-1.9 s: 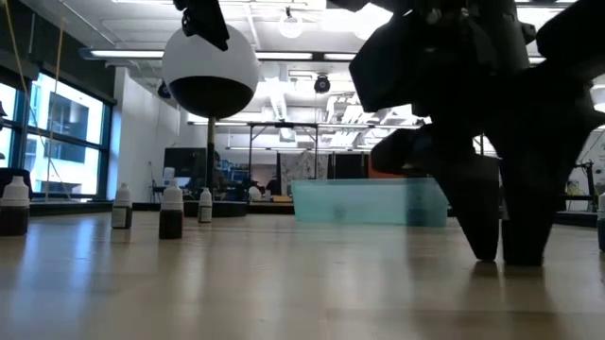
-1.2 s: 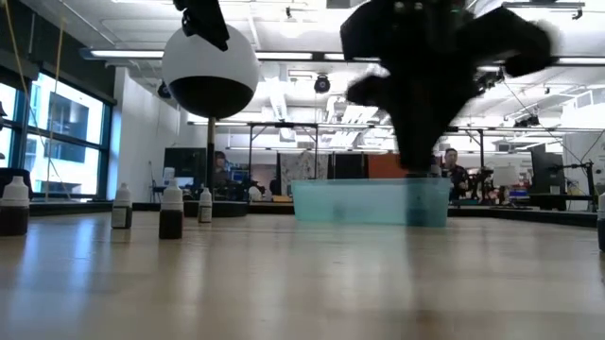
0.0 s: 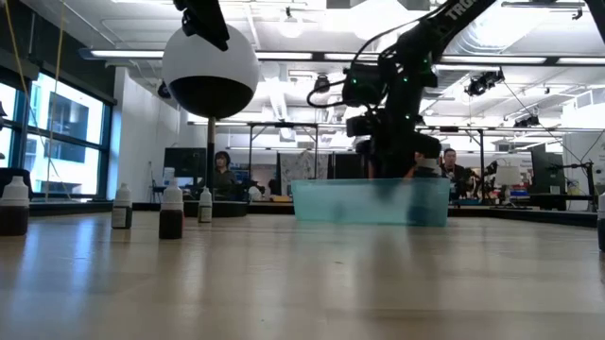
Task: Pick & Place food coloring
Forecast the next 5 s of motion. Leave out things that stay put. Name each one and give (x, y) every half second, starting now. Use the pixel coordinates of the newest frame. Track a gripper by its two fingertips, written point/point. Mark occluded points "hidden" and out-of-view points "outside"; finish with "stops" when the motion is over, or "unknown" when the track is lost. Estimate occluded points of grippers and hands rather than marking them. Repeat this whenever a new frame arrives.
small white-capped food coloring bottle: hidden hidden hidden hidden hidden hidden (425, 90) (375, 134) (384, 194) (388, 205) hidden
robot's left gripper: (227, 50)/(228, 41) (227, 50)/(228, 41) (227, 50)/(228, 41) (217, 54)/(218, 46) (220, 53)/(222, 44) (223, 52)/(225, 43) (231, 48)/(234, 39) (231, 48)/(233, 39) (230, 48)/(232, 39) (231, 48)/(232, 40) (207, 77)/(206, 69)
robot's right gripper: (382, 199)/(377, 198) (379, 199)/(372, 197) (369, 123)/(361, 125) (586, 142)/(564, 147) outside outside (396, 78)/(393, 80) (381, 150)/(379, 150) (394, 200)/(393, 200) (400, 204)/(397, 203) (384, 145)/(380, 147)

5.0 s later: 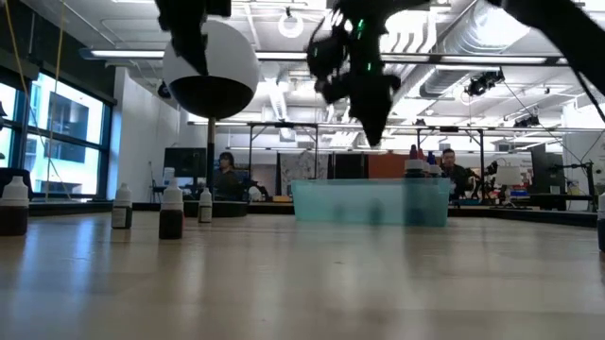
white-labeled food coloring bottle: (205, 206) (205, 206) (205, 206) (205, 206) (243, 169) (309, 123) (324, 176) (318, 195) (320, 204) (322, 211) (322, 211)
robot's left gripper: (207, 77)/(206, 69) (203, 158)/(205, 154) (208, 184)/(210, 180) (204, 218)/(207, 217) (240, 190)/(242, 189) (314, 131)/(316, 130) (327, 180)/(330, 180) (321, 191)/(324, 193) (318, 153)/(322, 154) (226, 97)/(221, 84) (142, 166)/(128, 162)
robot's right gripper: (384, 145)/(380, 147) (368, 105)/(363, 110) (377, 92)/(370, 96) (385, 101)/(376, 106) stops

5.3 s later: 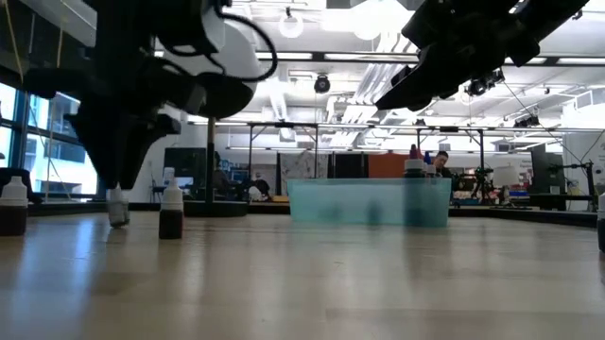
blue food coloring bottle with white cap: (117, 206) (95, 216) (88, 215) (150, 177) (213, 138) (266, 109) (284, 119) (293, 119) (294, 119) (294, 119) (293, 113)
robot's left gripper: (127, 191)/(113, 191) (130, 197)/(117, 199) (82, 210)/(67, 213) (86, 224)/(73, 229) (154, 186)/(153, 187) (255, 120)/(254, 120) (267, 134)/(267, 134) (277, 128)/(277, 128) (277, 128)/(277, 128) (278, 127)/(276, 128) (291, 120)/(286, 120)
robot's right gripper: (384, 100)/(376, 105) (384, 99)/(376, 105) (384, 99)/(376, 105) (383, 98)/(375, 104) (381, 96)/(374, 102) (330, 83)/(325, 90) (291, 101)/(292, 106) (294, 119)/(295, 122) stops

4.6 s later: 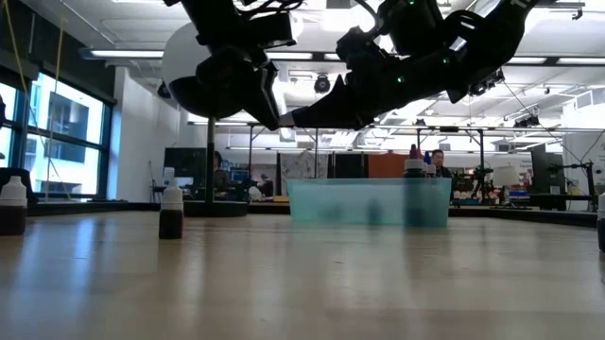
blue food coloring bottle with white cap: (294, 119) (293, 111) (291, 103) (290, 94) (287, 81) (286, 79) (286, 79) (286, 77) stops
robot's left gripper: (279, 126)/(276, 128) (288, 121)/(284, 121) (234, 96)/(232, 99) (201, 50)/(201, 41) (208, 86)/(205, 73) (271, 80)/(269, 72) (288, 85)/(287, 78) (286, 88)/(285, 82) (282, 75)/(280, 69) stops
robot's right gripper: (294, 120)/(295, 122) (292, 113)/(293, 115) (292, 110)/(293, 113) (288, 95)/(289, 98) (286, 82)/(286, 86) stops

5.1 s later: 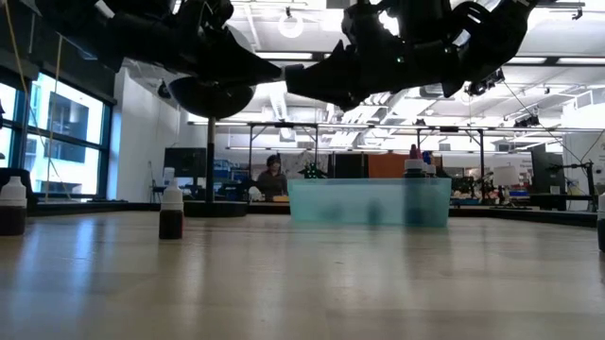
blue food coloring bottle with white cap: (285, 73) (292, 62) (308, 122) (307, 168) (301, 183) (299, 198) (298, 206) stops
robot's left gripper: (281, 73)/(280, 72) (284, 67)/(284, 65) (310, 119)/(311, 119) (305, 167)/(306, 168) (302, 173)/(300, 174) (303, 173)/(300, 175) (267, 123)/(262, 118) (212, 142)/(199, 134) (186, 175)/(173, 173) (191, 101)/(182, 98) (173, 173)/(164, 169)
robot's right gripper: (285, 80)/(286, 86) (332, 117)/(334, 116) (397, 68)/(400, 72) (420, 105)/(423, 110) (419, 111)/(422, 115) (419, 111)/(422, 115) (418, 110)/(420, 114) (418, 118)/(418, 122) (413, 110)/(413, 117) stops

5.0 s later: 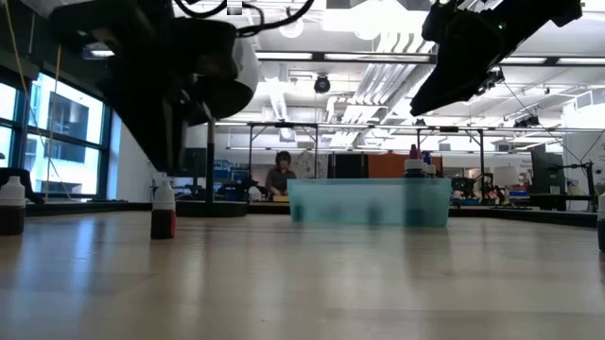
red food coloring bottle with white cap: (164, 211) (166, 209) (196, 193) (287, 151) (328, 174) (312, 200) (307, 202) stops
robot's left gripper: (173, 173)/(164, 169) (169, 205)/(160, 203) (181, 215)/(174, 214) (301, 142)/(301, 141) (326, 174)/(327, 174) (316, 197)/(317, 199) (315, 182)/(314, 185) (286, 99)/(287, 96) (162, 113)/(158, 107) (35, 179)/(17, 176) (28, 216)/(9, 216)
robot's right gripper: (410, 107)/(410, 114) (409, 106)/(410, 113) (410, 106)/(410, 113) (411, 107)/(411, 114) (417, 114)/(416, 120) (418, 115)/(417, 121) (418, 115)/(417, 121) (419, 116)/(418, 122) (424, 127)/(422, 131) (415, 116)/(412, 121) (412, 113)/(410, 118)

